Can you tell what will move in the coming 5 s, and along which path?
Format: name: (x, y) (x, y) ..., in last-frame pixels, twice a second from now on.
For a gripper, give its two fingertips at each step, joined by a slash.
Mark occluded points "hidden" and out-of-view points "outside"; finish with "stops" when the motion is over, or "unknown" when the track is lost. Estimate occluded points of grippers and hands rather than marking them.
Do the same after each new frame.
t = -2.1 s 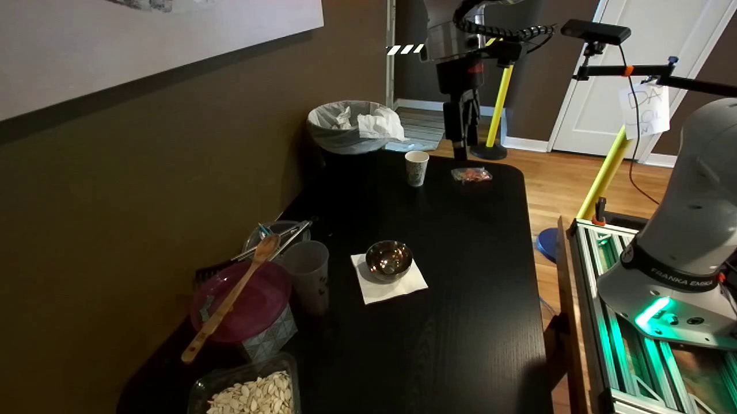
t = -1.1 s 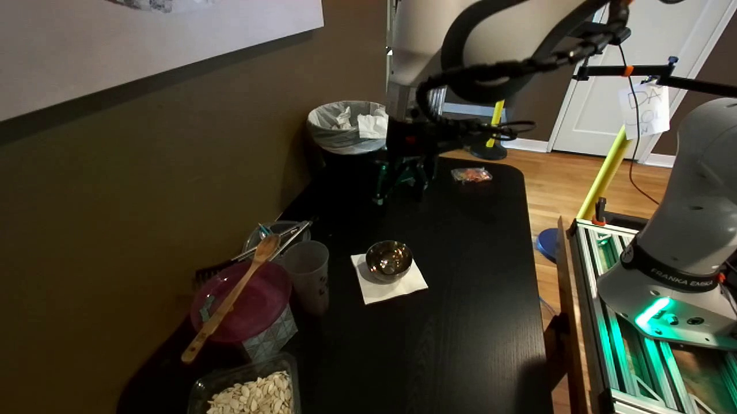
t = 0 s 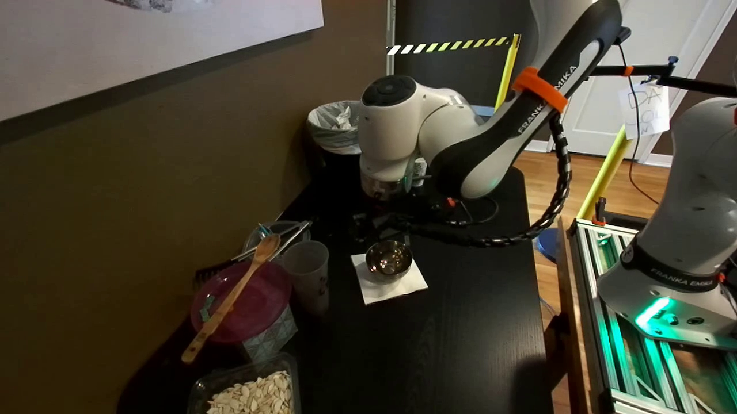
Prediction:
gripper: (401, 229)/(366, 243) (401, 243)/(367, 261) (394, 260)/(363, 281) (375, 257)/(359, 270) (375, 256)/(361, 269) (375, 263)/(365, 272) (373, 264)/(363, 272) (372, 263)/(364, 269) (375, 264)/(368, 269) (374, 268)/(371, 270) (372, 269)/(370, 271)

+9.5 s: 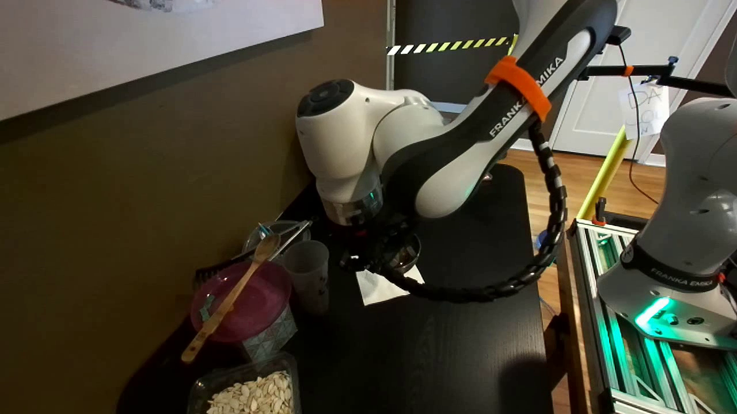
small steel bowl: (396, 252) (381, 250) (358, 251) (332, 256) (315, 252) (310, 251) (309, 252) (307, 253) (303, 254) (299, 256) (294, 254)
gripper: (372, 266)/(371, 267) (358, 265)/(357, 266) (331, 270)/(331, 271) (306, 274)/(305, 275) (286, 272)/(285, 272) (283, 272)/(282, 273) (283, 272)/(282, 273) (283, 269)/(282, 270) (279, 269)/(278, 270) (271, 268)/(271, 269) (266, 266)/(265, 267)

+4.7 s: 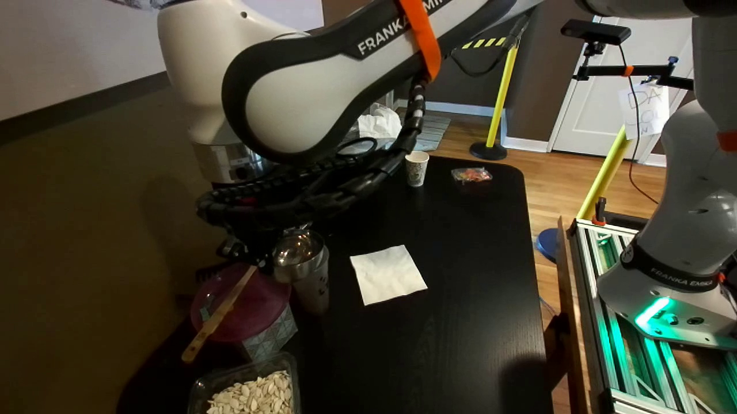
small steel bowl: (297, 256) (293, 253) (289, 250) (288, 247) (288, 244) stops
gripper: (269, 268)/(269, 269) (265, 265)/(265, 265) (264, 258)/(263, 259) (263, 251)/(262, 252) (263, 249)/(263, 250) (262, 250)/(261, 251) (261, 249)/(260, 249) (260, 247)/(259, 247) (259, 245)/(259, 246) (260, 242)/(259, 243) (262, 238)/(261, 238)

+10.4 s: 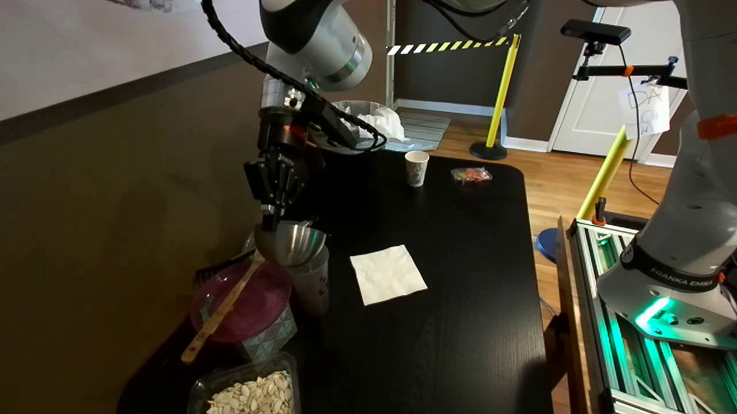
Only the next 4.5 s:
small steel bowl: (290, 243) (289, 242) (288, 242) (287, 240) (286, 237) (286, 233) (287, 229) (289, 224) (287, 219) (284, 212)
gripper: (274, 231)/(273, 231) (271, 229)/(270, 229) (270, 229)/(270, 229) (271, 227)/(270, 227) (269, 222)/(269, 222) (272, 219)/(272, 219) (273, 210)/(273, 210) (272, 209)/(272, 209) (269, 202)/(268, 201) (264, 192)/(263, 191)

